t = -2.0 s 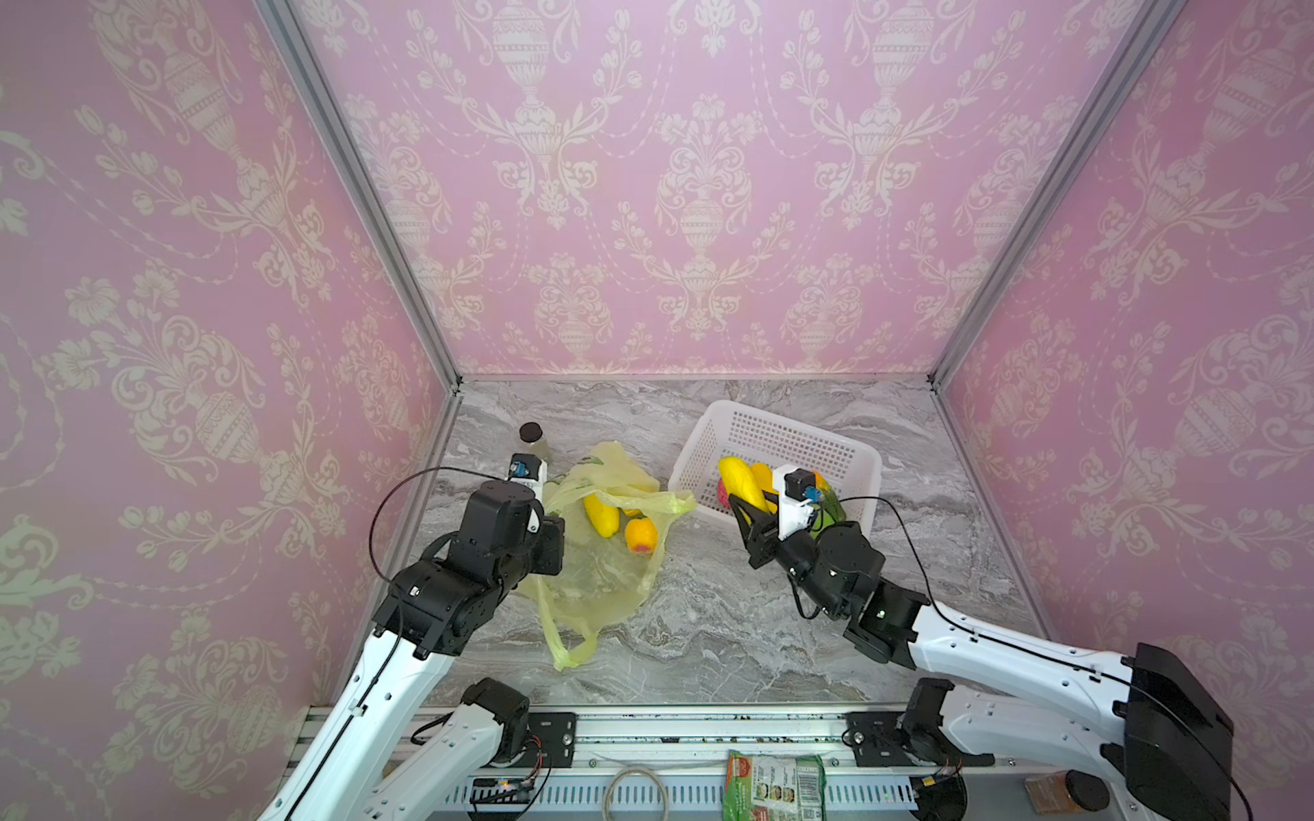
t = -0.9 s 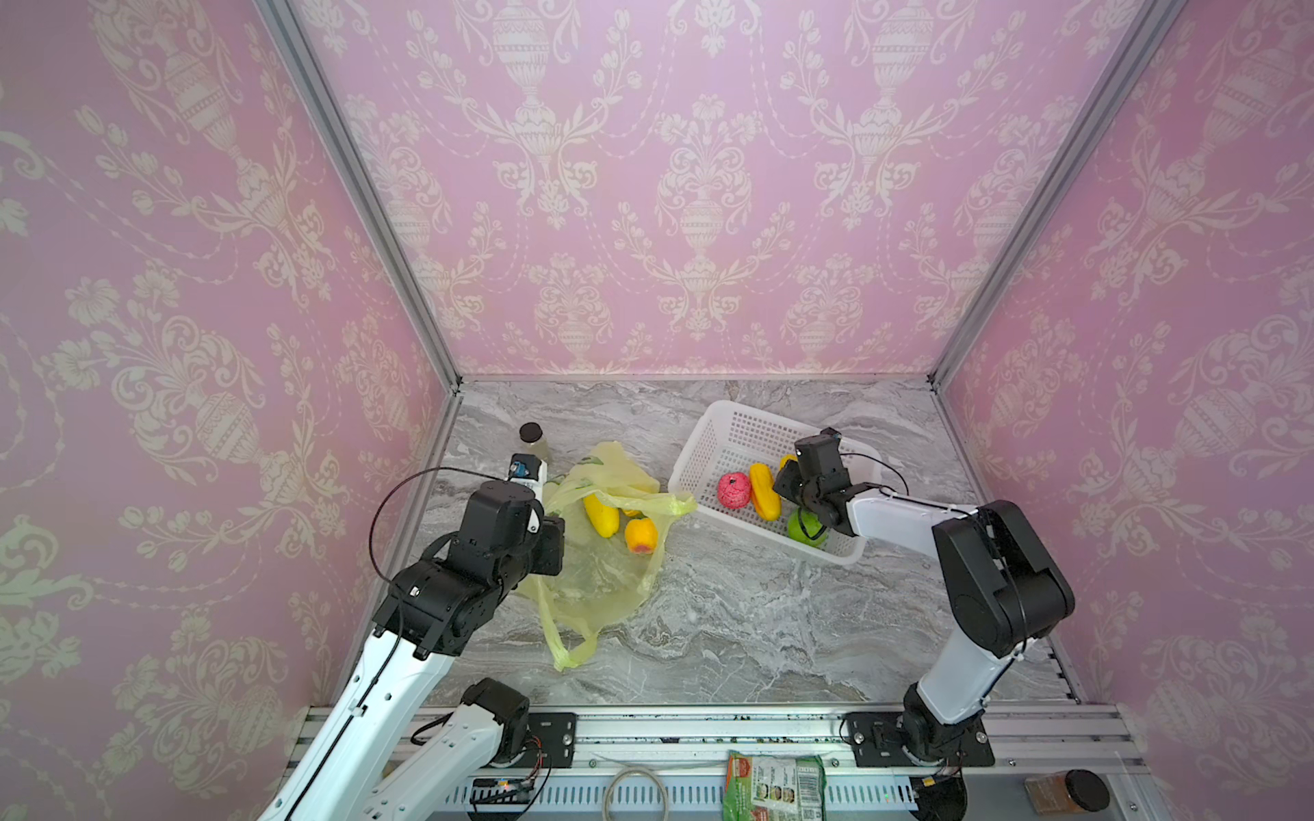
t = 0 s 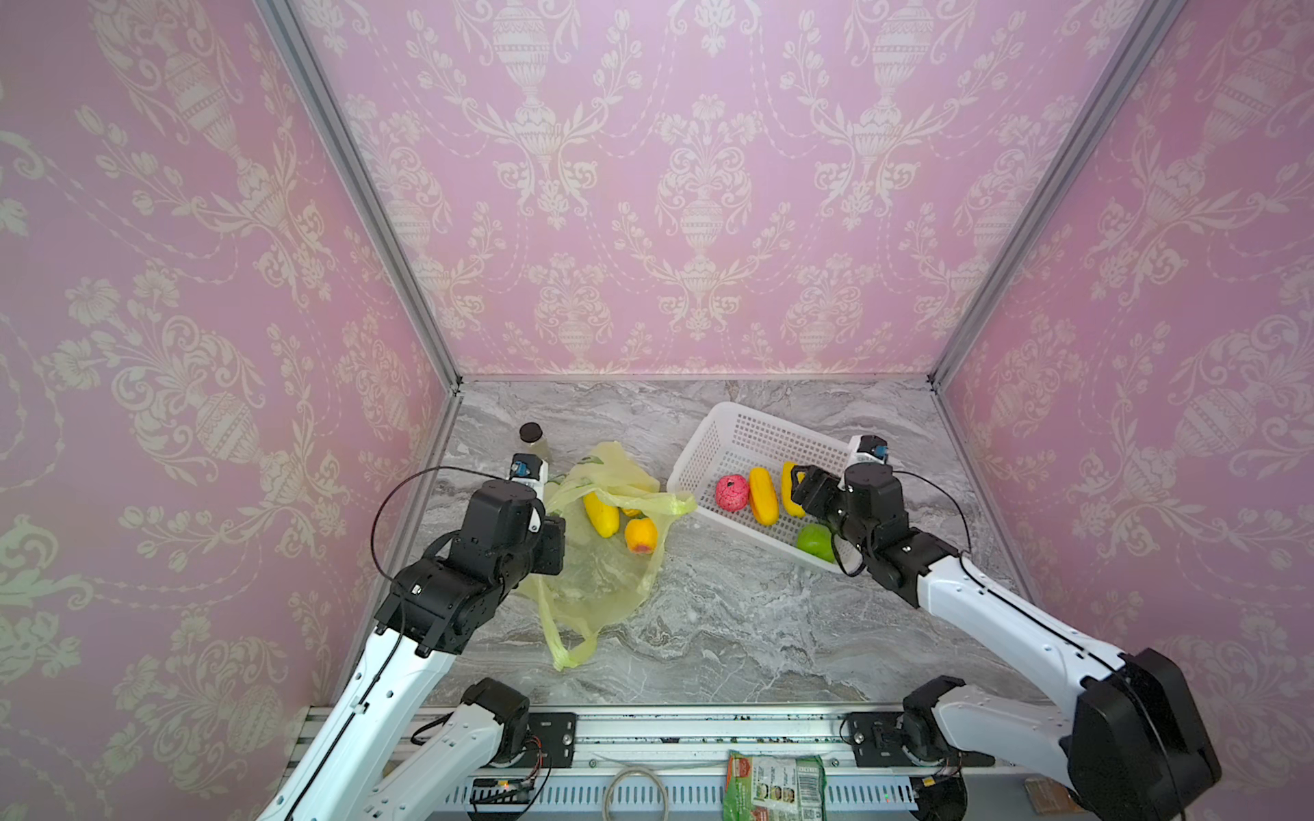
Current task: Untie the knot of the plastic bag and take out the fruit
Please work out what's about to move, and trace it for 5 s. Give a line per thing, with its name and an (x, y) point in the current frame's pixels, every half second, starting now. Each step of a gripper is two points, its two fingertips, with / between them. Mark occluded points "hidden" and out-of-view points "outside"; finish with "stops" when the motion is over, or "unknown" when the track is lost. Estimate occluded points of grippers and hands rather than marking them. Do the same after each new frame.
robot's right gripper: (793, 470)/(826, 485) (718, 528)/(744, 509) (615, 559)/(631, 537) (582, 556)/(593, 541) (588, 554)/(603, 538) (589, 520)/(619, 502) (586, 504)/(610, 492) (583, 504)/(610, 490) (582, 518)/(604, 506) (584, 530)/(607, 516) (611, 539)/(626, 530)

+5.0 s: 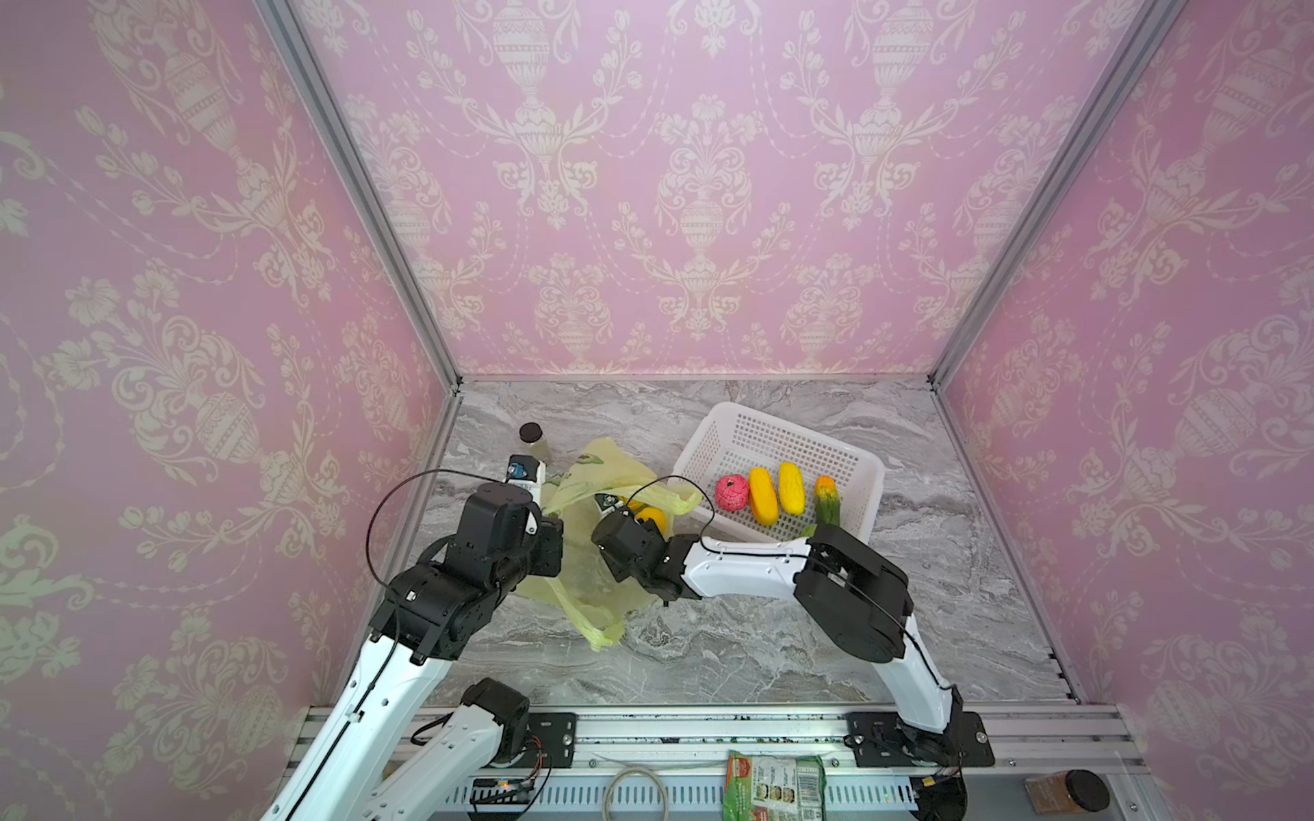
long yellow fruit: hidden (653, 525) (771, 478) (787, 483) (781, 500) stops
robot's right gripper: (611, 539)/(626, 529) (625, 543)/(641, 531) (752, 487)/(770, 486) (781, 482)/(796, 486) (767, 490)/(789, 498) (767, 487)/(797, 499) (742, 502)/(777, 498) (640, 573)/(655, 554) (593, 568)/(604, 555) (608, 538)/(632, 519) (609, 544)/(637, 520)

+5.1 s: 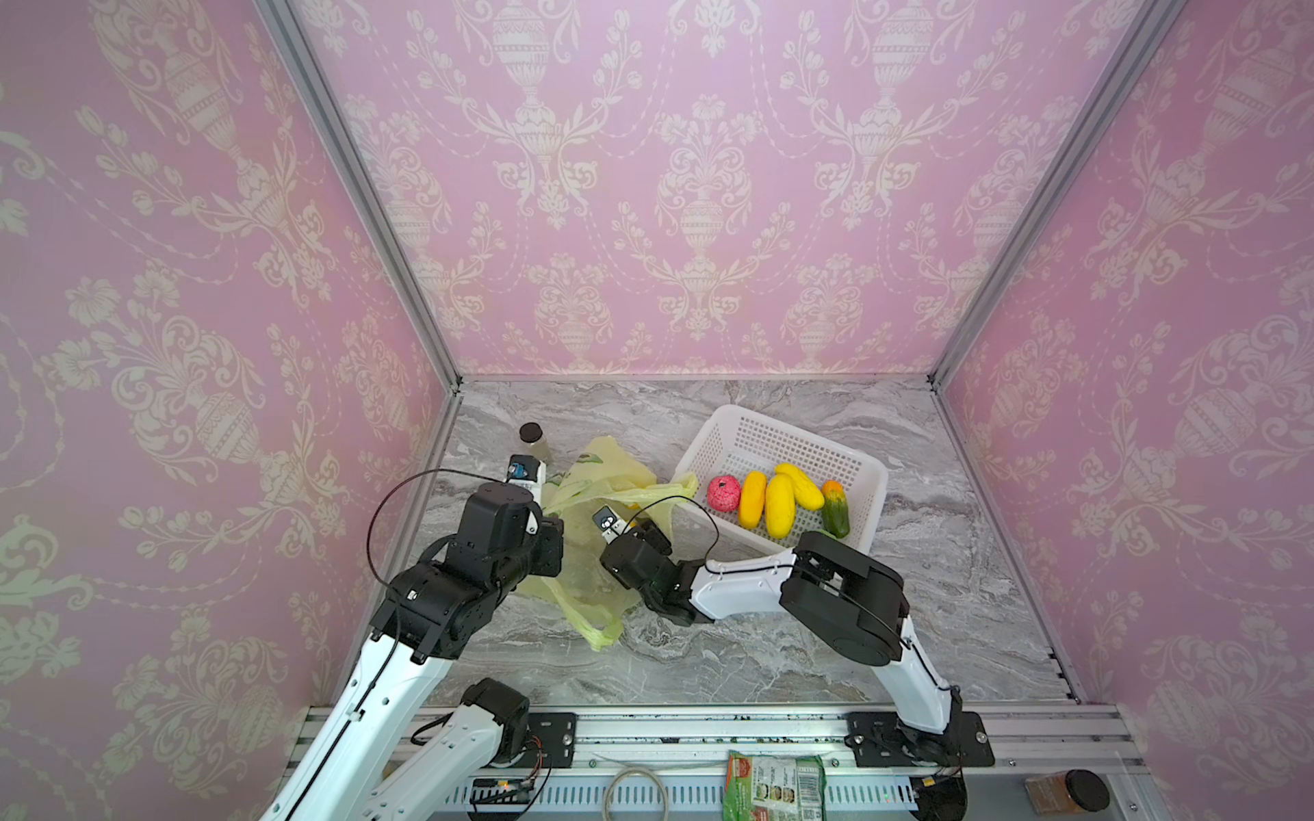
yellow apple-shaped fruit: hidden hidden hidden (680, 537) hidden hidden hidden (782, 534) stops
robot's right gripper: (610, 543)/(637, 521) (615, 541)/(638, 522) (591, 564)/(616, 539) (654, 551)/(682, 527) (774, 478)/(805, 482) (779, 499)/(807, 510) (778, 495)/(804, 507) (783, 497)/(818, 514) (774, 502)/(806, 507) (692, 553)/(715, 532) (602, 565)/(613, 551)

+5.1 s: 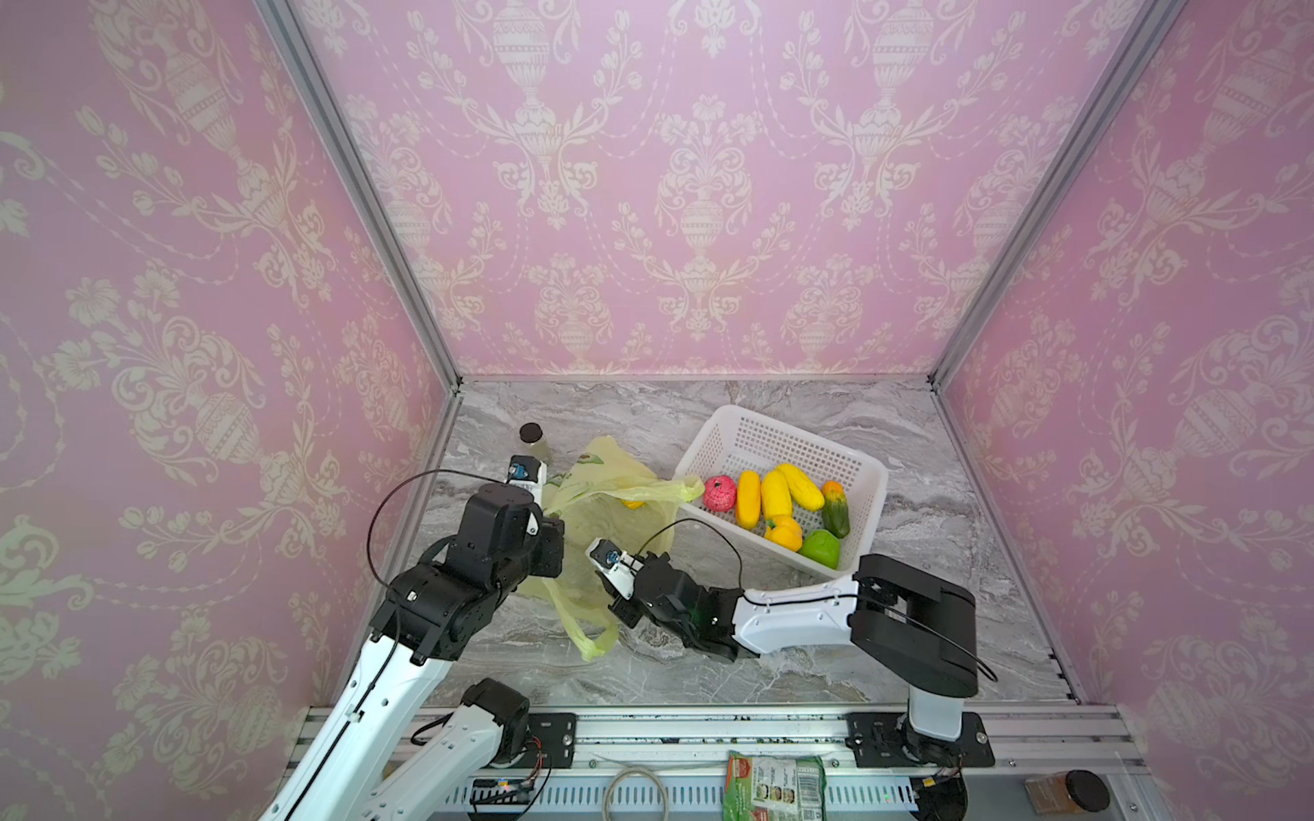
round yellow-orange fruit: (634, 497) (627, 496) (614, 493) hidden hidden hidden (622, 524) (616, 544) (682, 527) (762, 495) (797, 476)
robot's right gripper: (597, 570)/(606, 560) (582, 542)/(588, 536) (601, 500)/(629, 485) (605, 499)/(643, 484) (589, 498)/(630, 484) (605, 502)/(631, 494) (607, 525)/(629, 513) (594, 555)/(611, 534) (644, 554)/(660, 525) (766, 481)/(795, 477) (774, 471)/(801, 478)

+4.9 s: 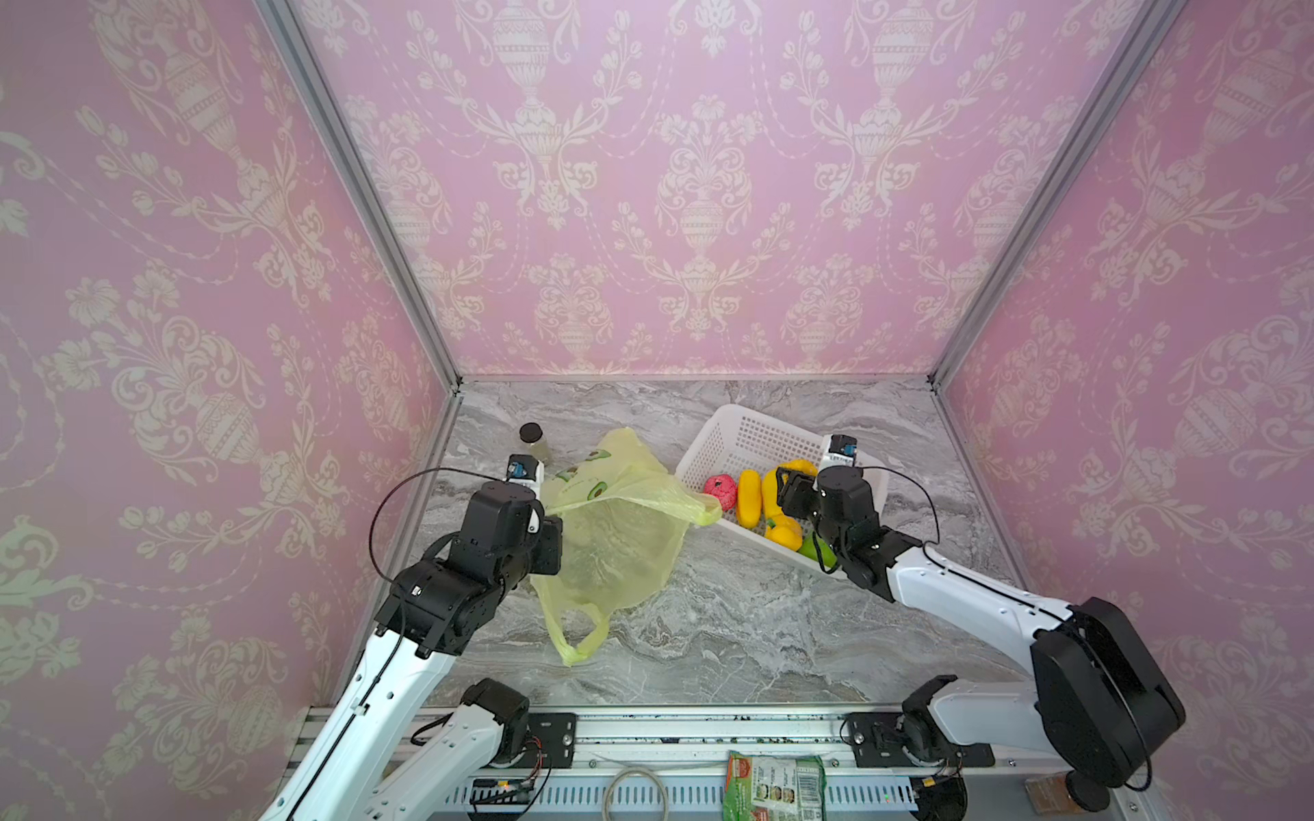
yellow-green plastic bag: (614, 532) (614, 532) (614, 532) (614, 532) (610, 531) (600, 528) (573, 514) (554, 490) (591, 474) stops
round yellow-orange fruit: (797, 476) hidden hidden hidden hidden (737, 458) stops
robot's left gripper: (545, 523)/(547, 523) (545, 523)/(546, 523) (545, 523)/(547, 523) (545, 523)/(547, 523) (545, 523)/(547, 523) (540, 523)/(542, 523) (499, 453)/(501, 453) (485, 435)/(486, 434) (546, 425)/(547, 424) (515, 417)/(569, 397) (396, 497)/(456, 455)
robot's right gripper: (780, 471)/(806, 478) (764, 473)/(791, 479) (711, 434)/(737, 436) (717, 453)/(743, 454) (719, 454)/(757, 457) (725, 453)/(769, 453) (754, 472)/(802, 470) (761, 476)/(809, 474) (752, 481)/(800, 478) (760, 467)/(810, 467) (899, 414)/(953, 444)

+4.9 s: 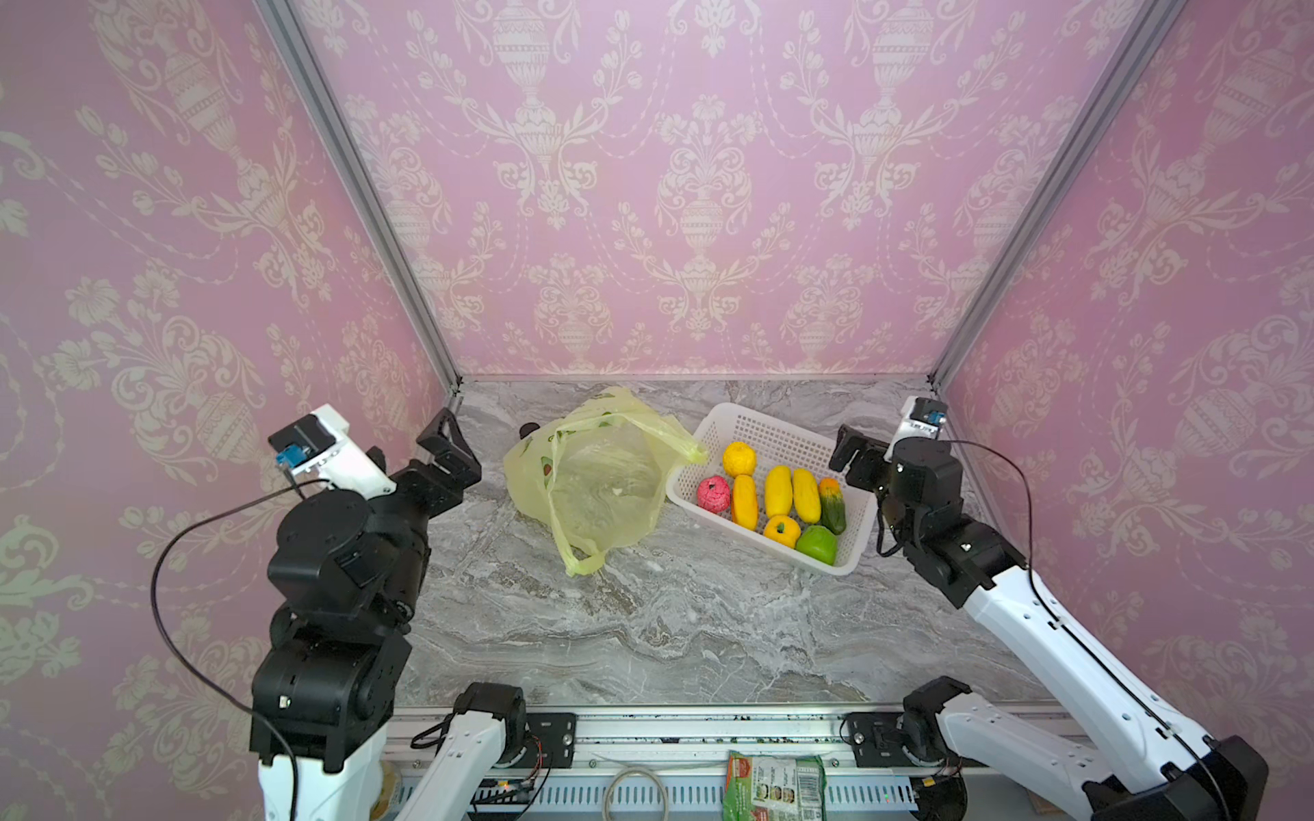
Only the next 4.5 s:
white plastic basket: (774, 484) (774, 484) (763, 490) (746, 499) (743, 501) (743, 501) (742, 501) (733, 500) stops
long yellow fruit: (807, 495) (807, 495) (794, 498) (778, 511) (776, 513) (776, 513) (775, 513) (767, 512) stops
long yellow fruit: (778, 493) (778, 493) (766, 496) (749, 506) (747, 507) (747, 507) (746, 507) (738, 505) stops
yellow apple-shaped fruit: (782, 532) (782, 532) (768, 535) (746, 546) (743, 548) (743, 548) (742, 548) (732, 546) stops
round yellow-orange fruit: (739, 458) (739, 458) (726, 461) (716, 467) (714, 468) (714, 468) (713, 468) (704, 468) stops
round pink fruit: (712, 493) (712, 493) (700, 496) (684, 500) (682, 501) (682, 501) (680, 501) (674, 501) stops
long orange-yellow fruit: (745, 501) (745, 501) (733, 506) (715, 512) (712, 513) (712, 513) (711, 513) (703, 513) stops
round green fruit: (817, 544) (817, 544) (803, 549) (779, 564) (776, 566) (776, 566) (775, 565) (766, 562) stops
green and orange papaya: (831, 505) (831, 505) (819, 509) (801, 525) (799, 527) (799, 527) (799, 527) (792, 525) stops
robot's left gripper: (387, 445)/(455, 409) (443, 568)/(494, 529) (425, 545)/(475, 513) (446, 529)/(493, 501) (458, 519)/(505, 495) (473, 505)/(523, 488) (490, 501)/(539, 490) (509, 492)/(556, 489) (511, 492)/(558, 490) unknown
robot's right gripper: (838, 430)/(895, 446) (908, 448)/(942, 481) (865, 447)/(888, 470) (843, 457)/(874, 476) (886, 464)/(933, 488) (879, 481)/(926, 500) (874, 489)/(921, 506) (846, 491)/(895, 497) (837, 483)/(886, 484) unknown

